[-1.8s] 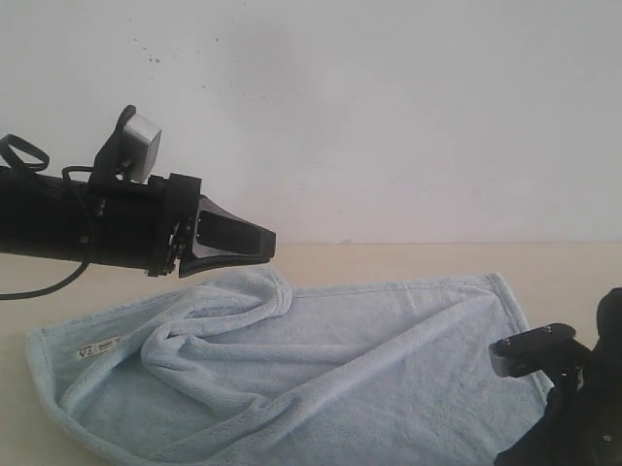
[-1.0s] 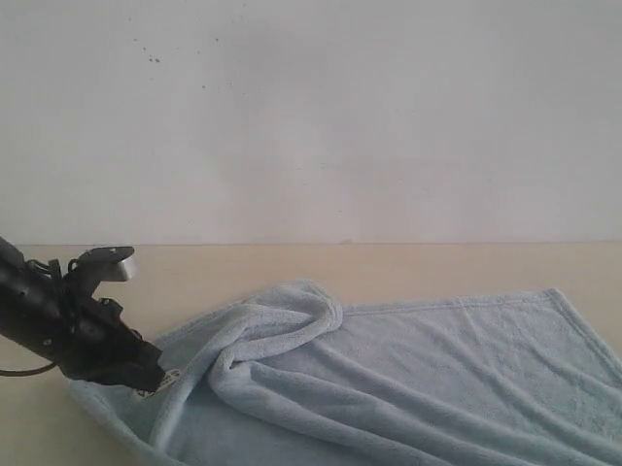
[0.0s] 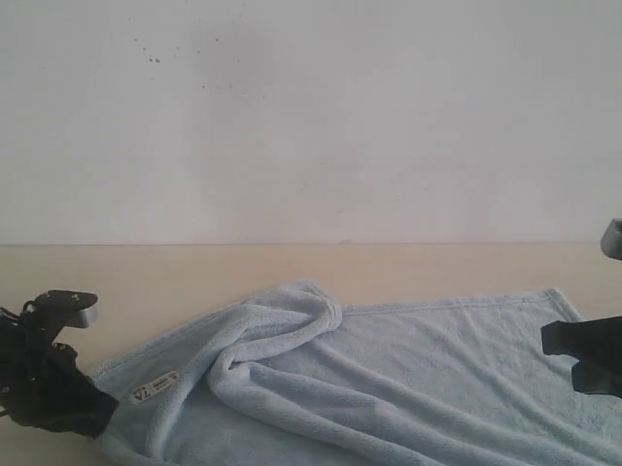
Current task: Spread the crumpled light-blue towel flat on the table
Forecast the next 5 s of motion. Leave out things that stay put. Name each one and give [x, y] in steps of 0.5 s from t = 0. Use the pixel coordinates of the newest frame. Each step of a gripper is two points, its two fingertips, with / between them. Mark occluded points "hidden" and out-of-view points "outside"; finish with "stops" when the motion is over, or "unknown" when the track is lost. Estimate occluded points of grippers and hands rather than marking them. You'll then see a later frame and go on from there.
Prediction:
light-blue towel: [362, 384] [362, 384] [362, 384] [362, 384] [364, 384] [368, 383] [371, 386] [374, 390] stops
robot's left gripper: [101, 428]/[104, 429] [77, 402]/[80, 402] [46, 395]/[103, 389] [60, 401]/[113, 395] [104, 399]/[109, 398] [91, 365]/[94, 365] outside outside outside/[7, 422] [122, 302]/[165, 288] [169, 372]/[203, 357]
robot's right gripper: [578, 380]/[578, 381] [576, 381]/[576, 381] [566, 380]/[567, 380] [566, 383]/[566, 384] [555, 382]/[556, 382] [555, 381]/[556, 382] [554, 387]/[555, 387] [548, 392]/[548, 392] [544, 390]/[545, 390] [539, 385]/[539, 386] [537, 384]/[538, 384]

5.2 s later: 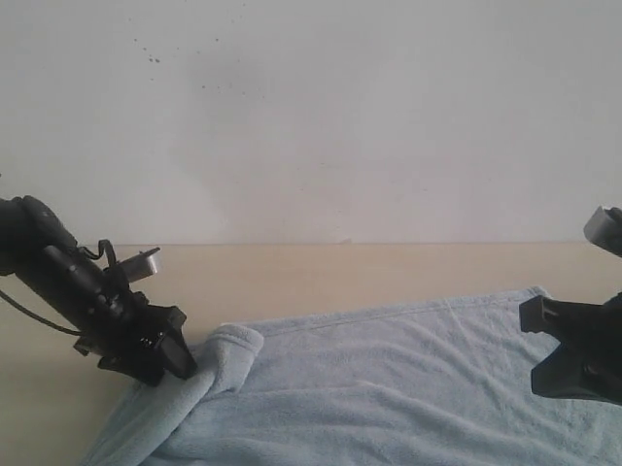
light-blue towel: [377, 392] [377, 392] [352, 390] [343, 390] [335, 390] [328, 390] [330, 390] [335, 388] [340, 386] stops
robot's left gripper: [162, 383]/[194, 376] [159, 394]/[162, 394] [94, 388]/[97, 388] [76, 346]/[78, 345] [96, 360]/[98, 358] [98, 325]/[101, 324] [113, 302]/[114, 301] [114, 301]/[115, 300] [104, 318]/[106, 318] [95, 353]/[97, 353] [90, 285]/[93, 284]
robot's right gripper: [537, 384]/[538, 384] [533, 381]/[534, 382] [533, 382]/[533, 382] [537, 369]/[537, 369] [550, 287]/[551, 287] [523, 284]/[524, 284] [535, 298]/[535, 298] [548, 314]/[548, 314] [592, 309]/[592, 309] [608, 310]/[608, 310] [613, 262]/[613, 262]

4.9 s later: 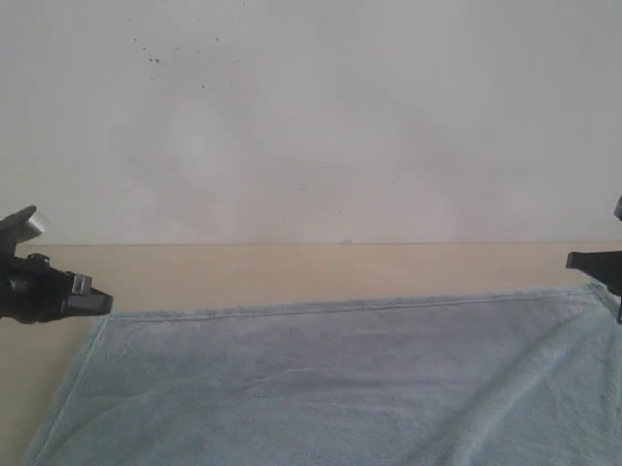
robot's left gripper: [110, 306]/[111, 306] outside outside stops
robot's right gripper: [611, 286]/[611, 286] [610, 197]/[610, 197] outside outside [468, 119]/[468, 119] outside outside outside stops

